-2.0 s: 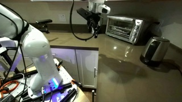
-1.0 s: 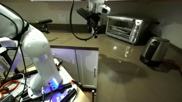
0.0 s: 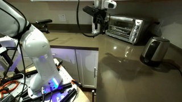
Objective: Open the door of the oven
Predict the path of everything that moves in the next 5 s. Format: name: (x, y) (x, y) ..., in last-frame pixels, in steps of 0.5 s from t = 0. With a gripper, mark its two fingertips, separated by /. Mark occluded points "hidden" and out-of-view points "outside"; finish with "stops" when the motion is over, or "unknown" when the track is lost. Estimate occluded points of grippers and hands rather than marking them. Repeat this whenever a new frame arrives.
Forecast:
gripper: (103, 35)/(96, 30) (111, 30)/(104, 26) (117, 25)/(109, 23) (120, 23)/(112, 21) (120, 22)/(112, 21) (119, 20)/(112, 20) (121, 16)/(114, 16) (121, 14)/(114, 13) (124, 15)/(117, 14) (126, 15)/(118, 14) (125, 16)/(118, 15)

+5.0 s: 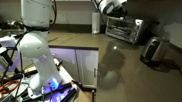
gripper: (125, 16)/(118, 15) (125, 17)/(118, 16) (124, 18)/(117, 16) (121, 20)/(114, 19) (118, 23)/(112, 22) (116, 23)/(110, 21) (112, 23)/(106, 21) (112, 24)/(106, 22) (118, 17)/(112, 16) (123, 13)/(117, 12) (121, 17)/(115, 15)

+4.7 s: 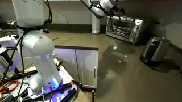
gripper: (124, 14)/(118, 12) (117, 20)/(112, 18) (116, 21)/(111, 18) (118, 18)/(113, 16) (122, 17)/(116, 14) (123, 17)/(117, 15) (121, 17)/(115, 16) (117, 20)/(112, 19) (117, 20)/(111, 19) (116, 21)/(110, 20) (115, 22)/(109, 21)

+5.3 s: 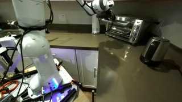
gripper: (115, 22)/(109, 21) (113, 23)/(110, 23) (110, 24)/(110, 24) (109, 24)/(108, 24) (108, 24)/(108, 24) (108, 24)/(108, 24) (108, 24)/(108, 24) (108, 24)/(108, 24) (108, 25)/(107, 25) stops

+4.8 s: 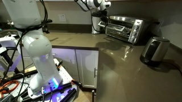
gripper: (107, 26)/(107, 26) (107, 26)/(106, 26) (106, 27)/(106, 27) (106, 27)/(106, 27) (106, 27)/(106, 27) (106, 27)/(106, 27) (105, 29)/(105, 29) (104, 30)/(104, 30) (104, 31)/(103, 31) (103, 29)/(102, 29) (105, 25)/(105, 25)

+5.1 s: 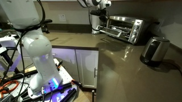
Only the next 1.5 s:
glass toaster oven door: (113, 34) (112, 36) (111, 39) (111, 41)
gripper: (105, 26)/(105, 25) (106, 29)/(105, 29) stops

